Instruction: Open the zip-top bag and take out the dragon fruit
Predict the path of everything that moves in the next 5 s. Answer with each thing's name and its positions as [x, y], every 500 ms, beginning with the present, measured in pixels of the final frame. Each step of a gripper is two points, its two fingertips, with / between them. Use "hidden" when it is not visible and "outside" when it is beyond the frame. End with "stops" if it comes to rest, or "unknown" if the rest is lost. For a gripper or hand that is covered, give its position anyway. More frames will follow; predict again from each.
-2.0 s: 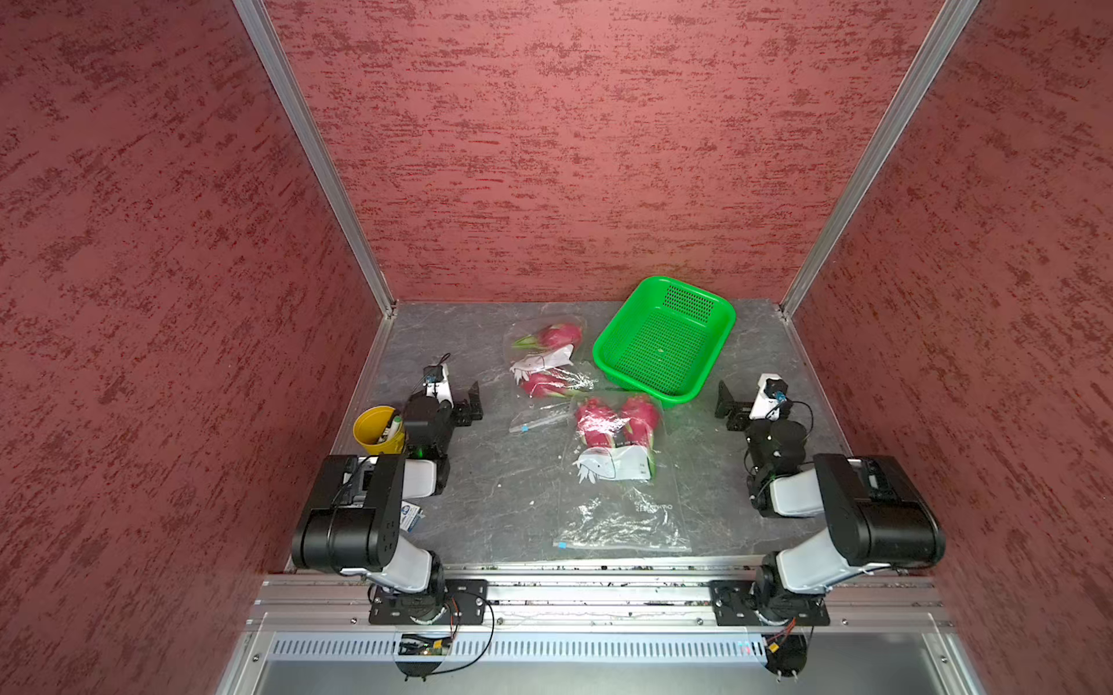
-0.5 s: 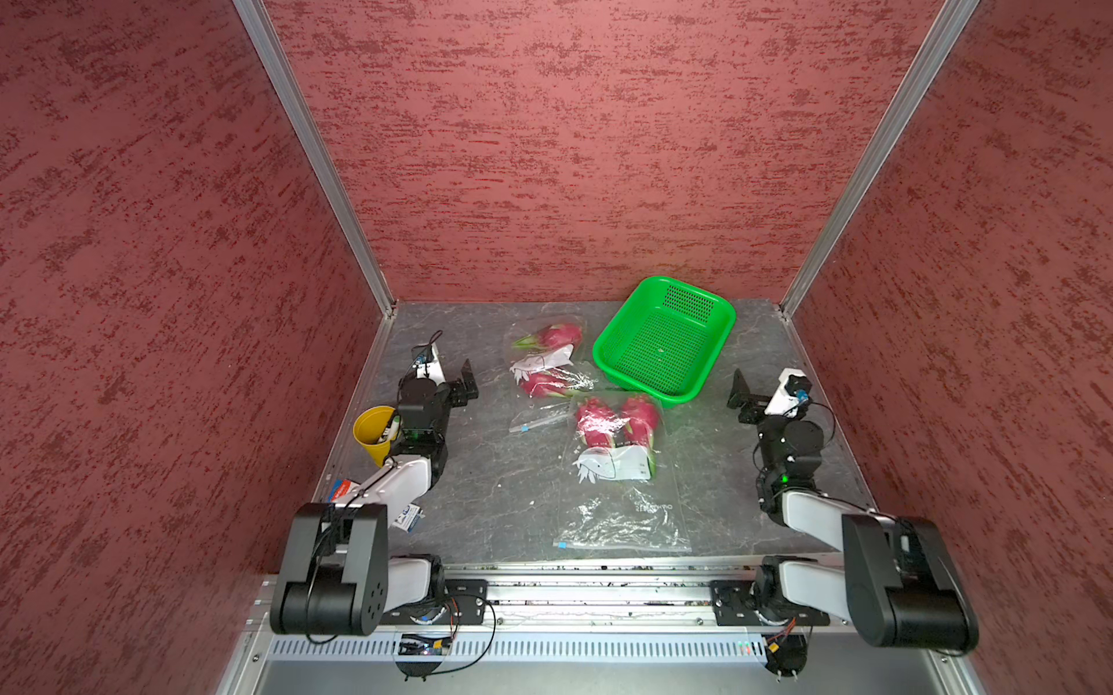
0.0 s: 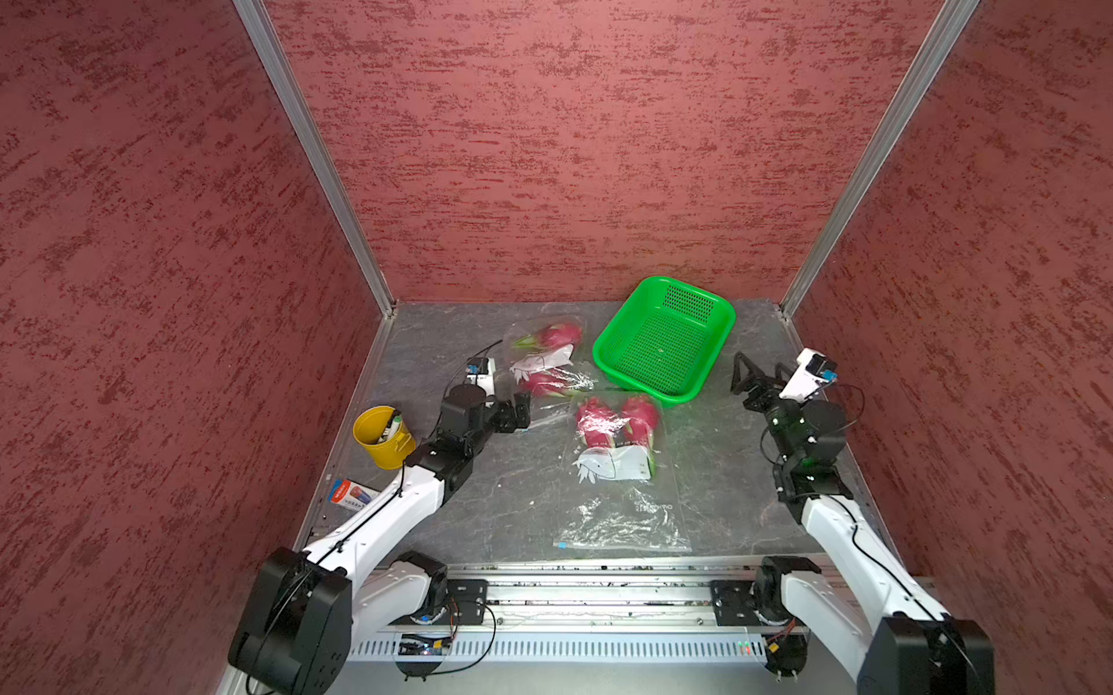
clear zip-top bag with two dragon fruits: [619, 469] [619, 469] [619, 469] [623, 469] [572, 438] [555, 414] [553, 414] [548, 415] [544, 415] [549, 405] [565, 386]
robot's left gripper: [489, 392]/[528, 392] [541, 464]/[572, 463] [557, 470]/[584, 468] [584, 457]/[585, 457] [571, 394]/[571, 394] [563, 366]/[563, 366] [562, 368]/[562, 368] [557, 366]/[557, 366] [556, 368]/[556, 368] [554, 371]/[554, 371] [514, 359]/[523, 345]
robot's right gripper: [737, 355]/[773, 365] [677, 385]/[711, 389] [670, 377]/[705, 378] [672, 376]/[706, 377] [629, 375]/[657, 365] [563, 420]/[594, 396] [551, 436]/[571, 426] [561, 422]/[562, 421] [528, 444]/[559, 431] [541, 434]/[542, 433] [588, 386]/[589, 386]

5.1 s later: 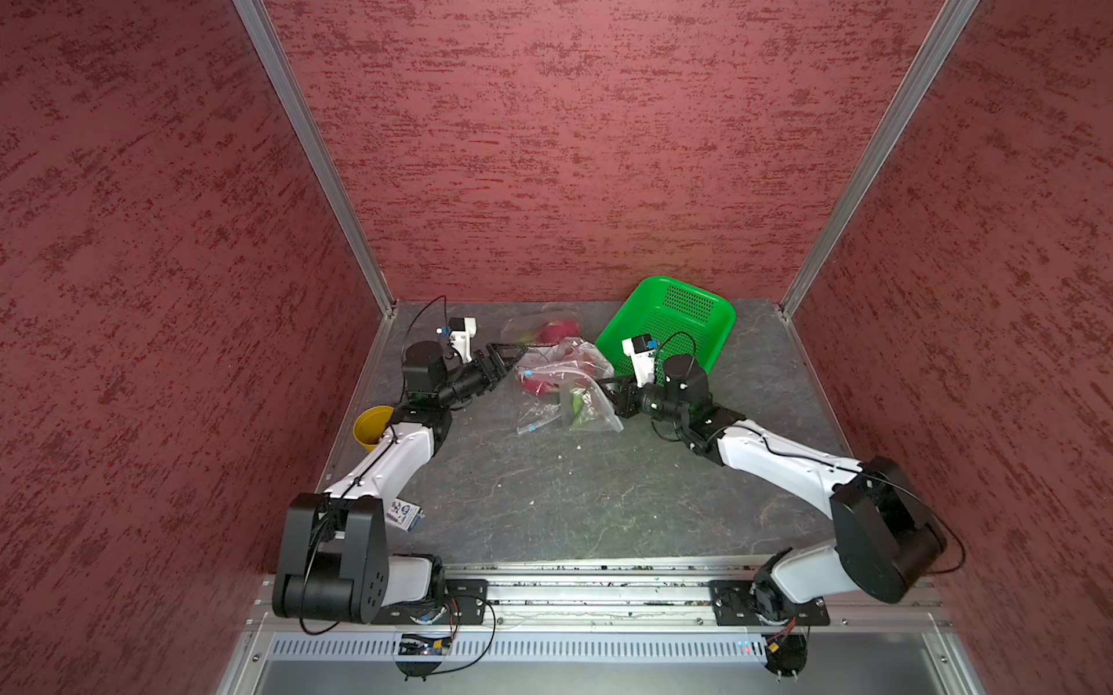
clear zip-top bag with two dragon fruits: [569, 382] [588, 382] [602, 375] [603, 374] [612, 398] [619, 417] stops
robot's left gripper: [516, 360]/[526, 349] [538, 361]/[554, 369] [563, 340]/[579, 361] [577, 353]/[577, 353] [584, 344]/[584, 344] [601, 352]/[601, 352] [598, 352]/[598, 352] [567, 340]/[574, 348] [565, 331]/[567, 337] [580, 341]/[580, 342] [580, 342]/[580, 342]
robot's right gripper: [596, 384]/[597, 384] [618, 372]/[618, 371] [625, 361]/[626, 361] [629, 357]/[630, 357] [636, 327]/[648, 320] [609, 335]/[622, 320] [605, 349]/[611, 342] [609, 350]/[610, 349] [611, 350]/[611, 350] [611, 351]/[612, 350] [607, 347]/[613, 339]

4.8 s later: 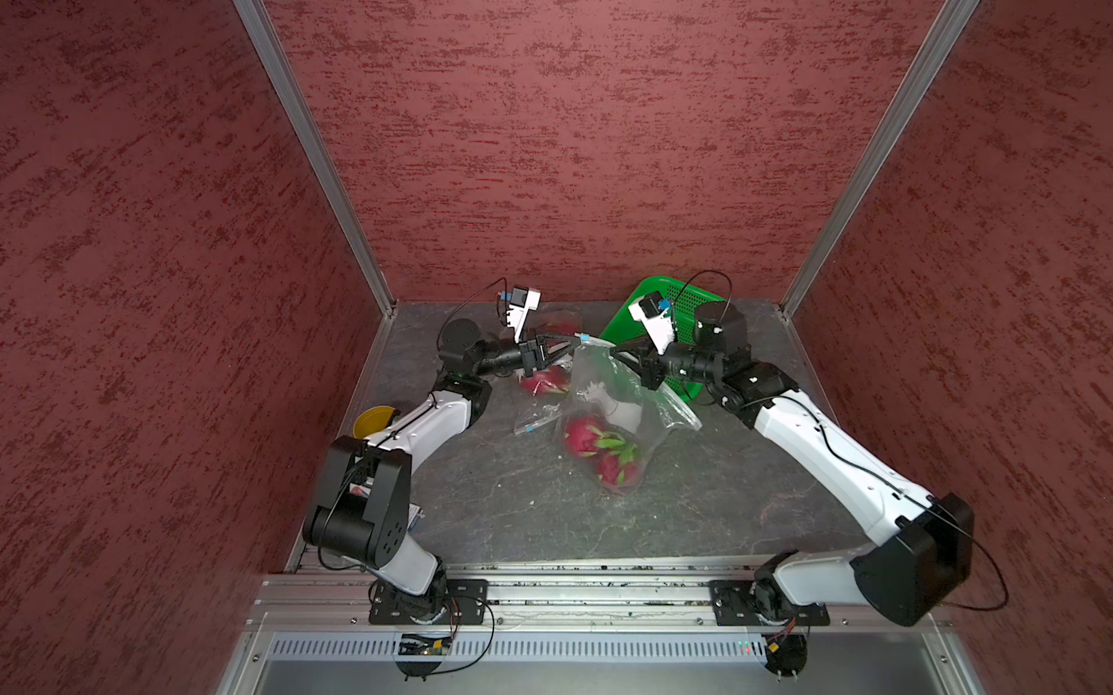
clear zip-top bag with two dragon fruits: [619, 415] [621, 415] [621, 415] [617, 414] [610, 411] [590, 399] [584, 394] [589, 390] [594, 392] [587, 393] [575, 392]
robot's left gripper: [579, 341]/[579, 341] [584, 344]/[584, 344] [584, 344]/[584, 344] [582, 343]/[582, 343] [570, 332]/[570, 332] [544, 321]/[544, 321] [540, 319]/[540, 319] [546, 315]/[546, 315] [566, 323]/[566, 323] [566, 322]/[566, 322] [578, 312]/[578, 312]
robot's right gripper: [611, 351]/[614, 349] [597, 330]/[603, 322] [584, 341]/[589, 334] [586, 341]/[586, 340] [602, 349]/[602, 348] [623, 372]/[624, 371] [637, 386]/[638, 385] [634, 383]/[638, 380] [618, 326]/[628, 316] [607, 354]/[619, 340] [597, 377]/[608, 359]

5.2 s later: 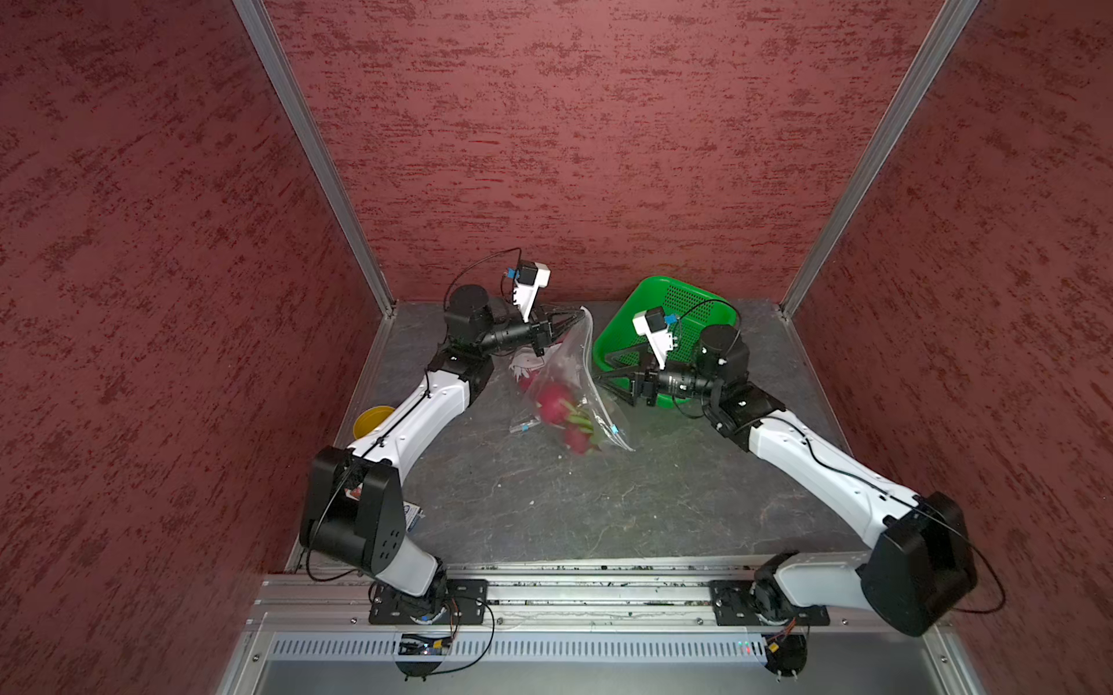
clear zip-top bag with two dragon fruits: [570, 391] [590, 396] [593, 398] [593, 398] [595, 398] [595, 397] [595, 396] [602, 398] [602, 410] [593, 401] [569, 389]
robot's left gripper: [584, 313]/[584, 313] [588, 319]/[588, 319] [589, 325]/[589, 325] [589, 324]/[589, 324] [589, 324]/[589, 324] [588, 324]/[588, 324] [588, 322]/[588, 323] [585, 345]/[600, 357] [602, 365]/[615, 368] [570, 346]/[570, 346] [564, 319]/[564, 319]
robot's right gripper: [594, 378]/[604, 359] [598, 355]/[610, 341] [612, 333]/[624, 322] [607, 345]/[618, 335] [615, 341]/[627, 329] [612, 343]/[623, 333] [609, 346]/[610, 345] [608, 344]/[608, 343] [606, 354]/[606, 354] [610, 351]/[610, 350] [616, 349]/[617, 349]

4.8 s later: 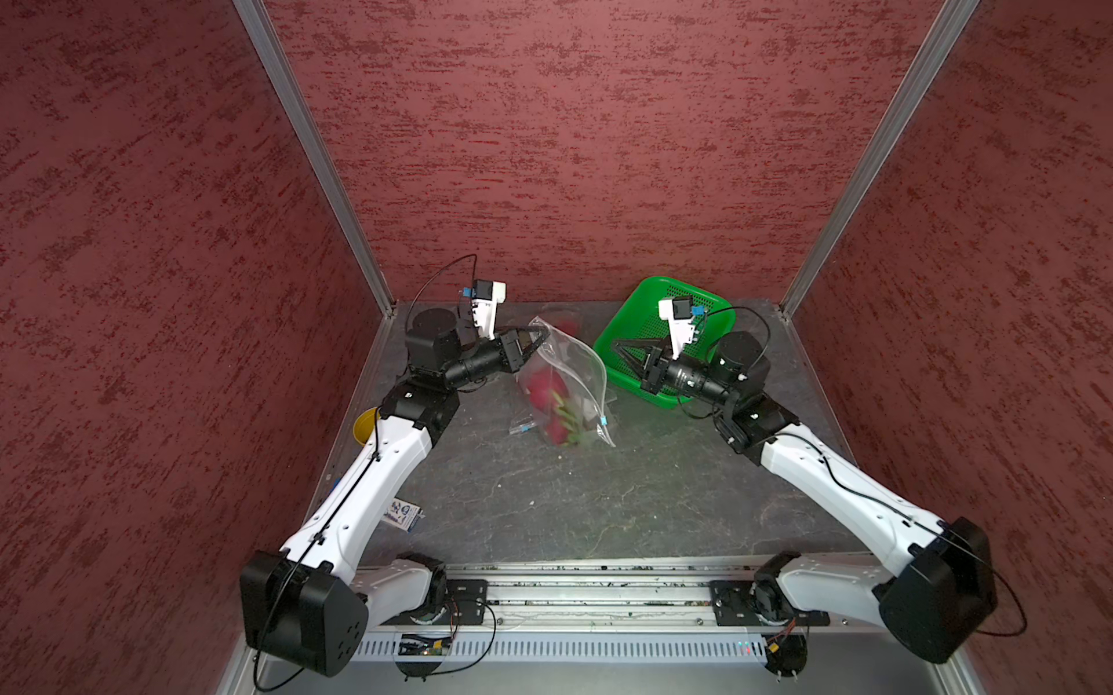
clear zip-top bag with two dragon fruits: [563, 386] [577, 393] [581, 394] [586, 396] [588, 398] [584, 400] [583, 399] [583, 398] [584, 398] [570, 403] [568, 410]
robot's left gripper: [549, 331]/[549, 331] [597, 337]/[597, 337] [599, 339]/[599, 339] [591, 371]/[605, 370] [596, 373]/[609, 371] [600, 364]/[600, 364] [585, 364]/[585, 364] [599, 367]/[599, 367] [600, 366]/[600, 366] stops
robot's right gripper: [613, 343]/[614, 343] [617, 354]/[625, 350] [608, 366]/[616, 362] [608, 365]/[609, 364] [608, 372]/[608, 372] [607, 373]/[607, 373] [627, 363]/[633, 362] [633, 347]/[637, 345] [595, 379]/[596, 379] [580, 394]/[583, 393] [580, 408]/[582, 407]

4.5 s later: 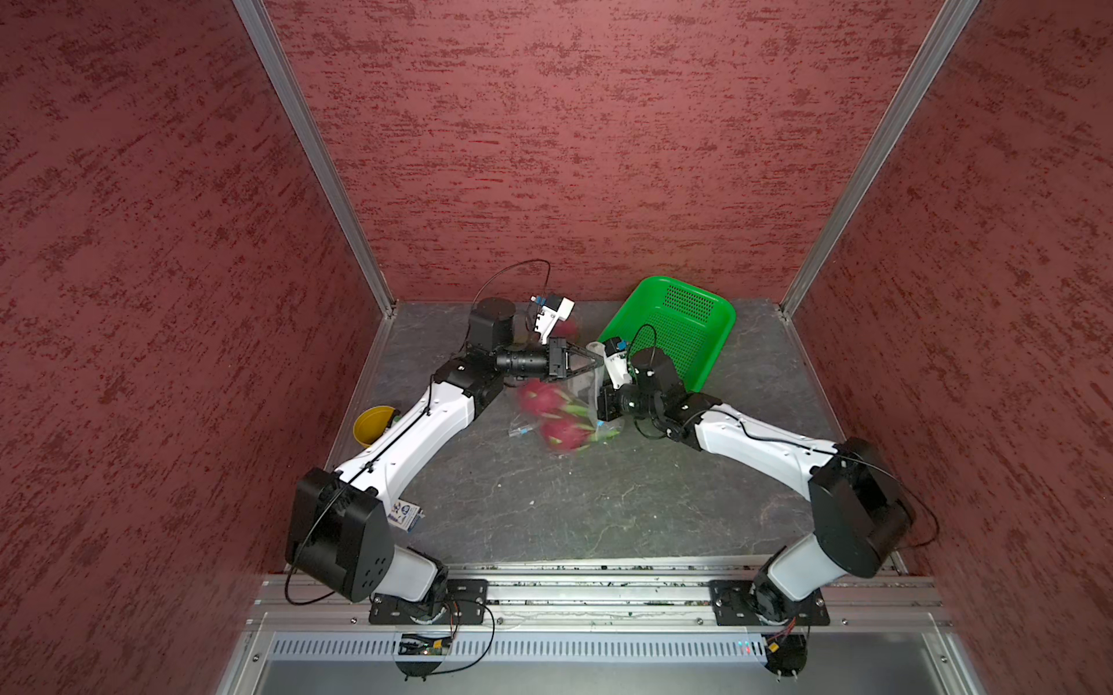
clear zip-top bag with two dragon fruits: [570, 403] [568, 410] [566, 416] [566, 422] [566, 428] [565, 433] [561, 440] stops
robot's left gripper: [602, 361]/[602, 361] [601, 357]/[601, 357] [598, 360]/[601, 357] [534, 380]/[544, 373] [533, 398]/[542, 391] [531, 394]/[539, 387] [534, 394]/[542, 386] [539, 389]/[547, 382] [540, 391]/[548, 384] [527, 373]/[535, 364] [545, 397]/[555, 390]
robot's right gripper: [580, 394]/[583, 393] [580, 408]/[582, 407] [574, 424]/[575, 423] [575, 426]/[583, 422] [583, 423]/[593, 416] [572, 431]/[587, 418] [571, 433]/[591, 415] [559, 449]/[578, 429] [557, 450]/[568, 441] [575, 441]/[577, 440] [576, 445]/[584, 443]

